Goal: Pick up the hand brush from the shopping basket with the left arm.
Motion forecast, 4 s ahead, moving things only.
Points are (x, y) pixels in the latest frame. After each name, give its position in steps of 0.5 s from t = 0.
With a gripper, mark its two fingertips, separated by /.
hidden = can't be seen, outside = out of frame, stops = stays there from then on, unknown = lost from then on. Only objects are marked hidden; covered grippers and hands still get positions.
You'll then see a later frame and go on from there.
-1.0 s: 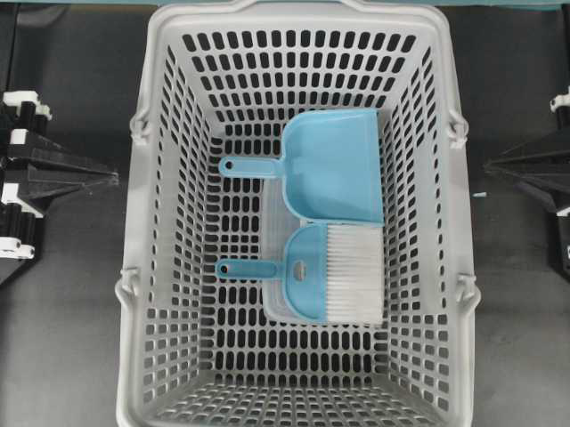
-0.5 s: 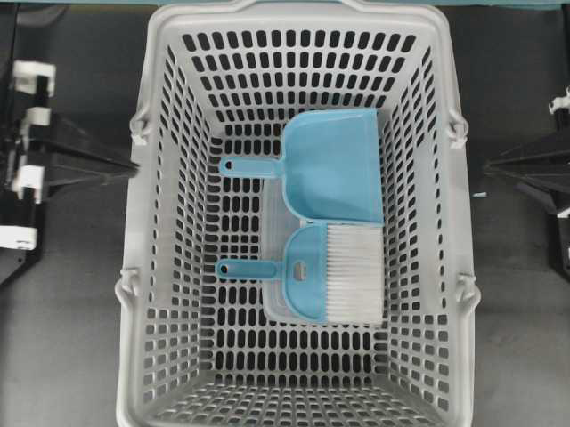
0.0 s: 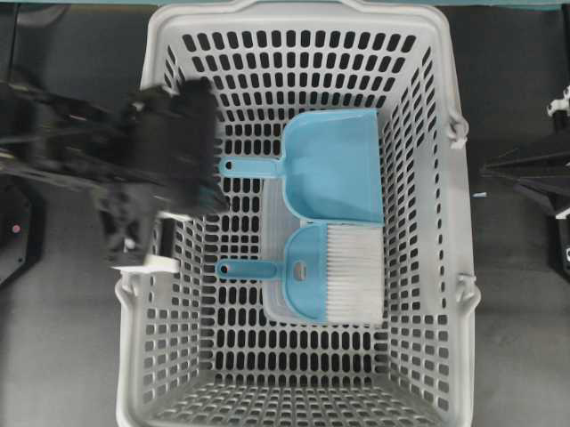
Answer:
blue hand brush with white bristles: (316, 272) (316, 272) (316, 272) (316, 272) (317, 272) (313, 273) (315, 267) (315, 248) (315, 239)
robot's left gripper: (228, 205)/(227, 212) (252, 216)/(247, 265) (266, 234)/(262, 296) (256, 239)/(252, 299) (259, 248)/(256, 294) (253, 263)/(251, 285) (256, 258)/(254, 281) (245, 237)/(243, 264) (240, 226)/(238, 254)

